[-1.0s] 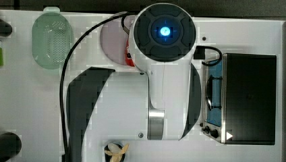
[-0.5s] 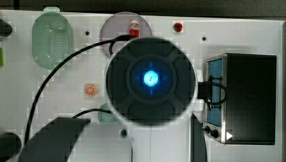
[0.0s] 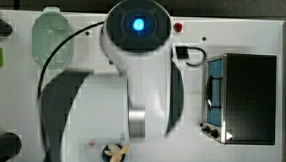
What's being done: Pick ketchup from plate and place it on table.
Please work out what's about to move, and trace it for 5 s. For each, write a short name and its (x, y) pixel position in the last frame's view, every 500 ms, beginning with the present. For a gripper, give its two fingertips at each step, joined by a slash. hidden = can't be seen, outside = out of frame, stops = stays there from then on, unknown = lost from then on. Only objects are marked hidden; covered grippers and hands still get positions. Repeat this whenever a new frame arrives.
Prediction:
red ketchup bottle: hidden hidden hidden hidden (133, 41) (133, 40) (136, 37) (158, 51) (168, 74) (162, 88) (155, 88)
gripper: (151, 82)/(127, 64) (148, 73)/(128, 64) (146, 60)/(126, 56) (139, 53)/(121, 52) (139, 53)/(126, 52) (140, 52)/(127, 51) (145, 50)/(130, 49) (161, 59)/(141, 54) (172, 93)/(156, 87) (162, 102)/(148, 97) (161, 100)/(143, 93)

